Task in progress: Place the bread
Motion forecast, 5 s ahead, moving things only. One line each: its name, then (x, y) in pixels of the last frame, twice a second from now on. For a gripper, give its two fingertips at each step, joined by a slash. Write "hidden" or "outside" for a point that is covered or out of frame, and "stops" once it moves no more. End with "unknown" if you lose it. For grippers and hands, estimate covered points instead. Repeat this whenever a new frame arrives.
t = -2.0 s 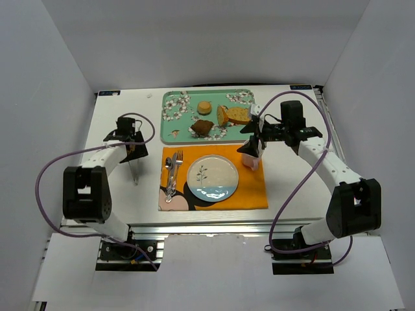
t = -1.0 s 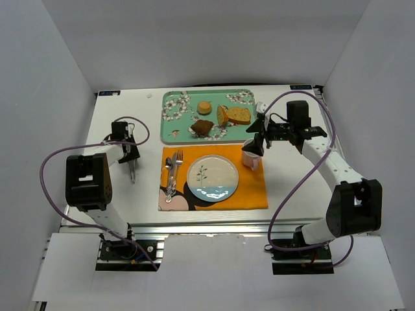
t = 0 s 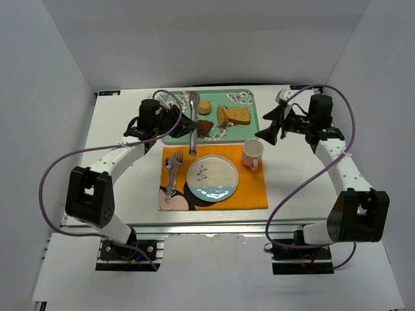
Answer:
metal tongs: (193, 123) (211, 119) (223, 121) (225, 128) (226, 130) (228, 130) (228, 129) stops
robot's left gripper: (195, 128)/(198, 125) (214, 124)/(217, 119) (224, 128)/(227, 122) (227, 135)/(230, 128) (228, 137)/(231, 130) (229, 135)/(232, 129) (230, 135)/(232, 128) (230, 134)/(232, 127) (229, 135)/(231, 127) (231, 130)/(232, 127) (232, 129)/(233, 126)
robot's right gripper: (255, 133)/(262, 117) (265, 128)/(275, 113) (266, 130)/(276, 115) (267, 132)/(277, 117) (269, 131)/(279, 116) (269, 131)/(279, 116) (269, 131)/(278, 117) (269, 131)/(279, 117) (269, 133)/(279, 119) stops

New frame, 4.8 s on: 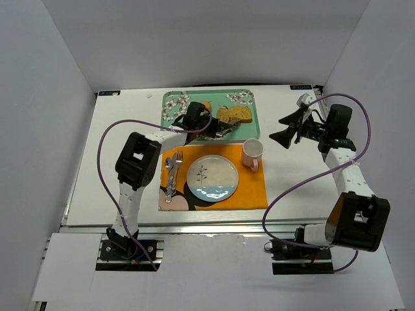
metal tongs: (228, 128) (230, 124) (230, 116) (206, 139) (190, 170) (188, 182) (188, 184) (187, 185) (184, 182) (158, 133) (146, 141)
large bread slice: (240, 114) (243, 109) (246, 95) (228, 113) (213, 147) (212, 163) (213, 168) stops
robot's left gripper: (231, 130)/(232, 127) (233, 127)/(234, 125) (234, 117)/(235, 115) (204, 141)/(205, 139) (190, 180)/(192, 178) (189, 186)/(191, 184) (188, 191)/(192, 188) (185, 191)/(192, 187) (184, 177)/(185, 176) (147, 137)/(149, 137) (133, 147)/(141, 145)
robot's right gripper: (269, 134)/(279, 121) (270, 134)/(279, 120) (270, 134)/(279, 120) (269, 137)/(278, 123) (267, 138)/(275, 124) (266, 139)/(274, 125) (266, 139)/(274, 125) (266, 140)/(274, 125) (265, 140)/(273, 125) (247, 159)/(249, 141) (243, 159)/(248, 141)

